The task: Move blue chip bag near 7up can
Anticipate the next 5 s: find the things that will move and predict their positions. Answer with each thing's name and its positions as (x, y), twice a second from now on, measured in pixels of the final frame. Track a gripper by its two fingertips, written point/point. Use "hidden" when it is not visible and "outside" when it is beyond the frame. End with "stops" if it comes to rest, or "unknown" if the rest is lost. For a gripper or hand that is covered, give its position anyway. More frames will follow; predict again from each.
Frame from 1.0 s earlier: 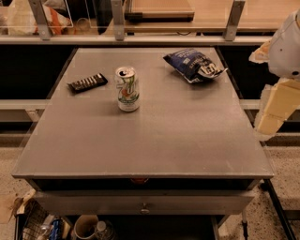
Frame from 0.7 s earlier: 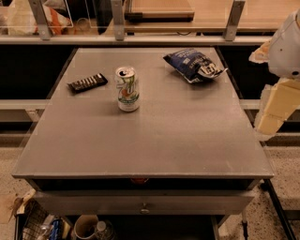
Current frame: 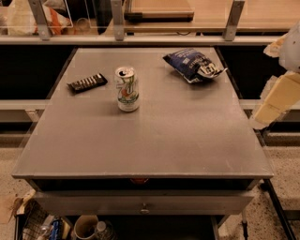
robot gripper: (255, 126)/(265, 52) (248, 120)/(274, 58) (235, 107)/(276, 57) (236, 98)/(282, 49) (227, 92)/(278, 47) (213, 86)/(269, 48) (200, 81)/(260, 49) (192, 80)/(249, 51) (185, 80)/(239, 53) (180, 83)/(229, 55) (175, 82)/(223, 55)

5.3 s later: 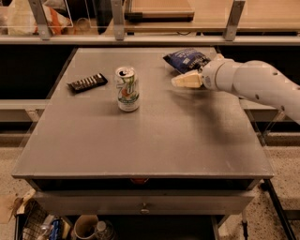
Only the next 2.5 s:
blue chip bag: (194, 66) (191, 65) (190, 64) (187, 65) (181, 71) (175, 77)
robot gripper: (172, 82)/(218, 55) (173, 77)/(213, 55) (177, 73)/(203, 58) (180, 72)/(193, 64) (175, 77)/(188, 68) (171, 82)/(182, 73)

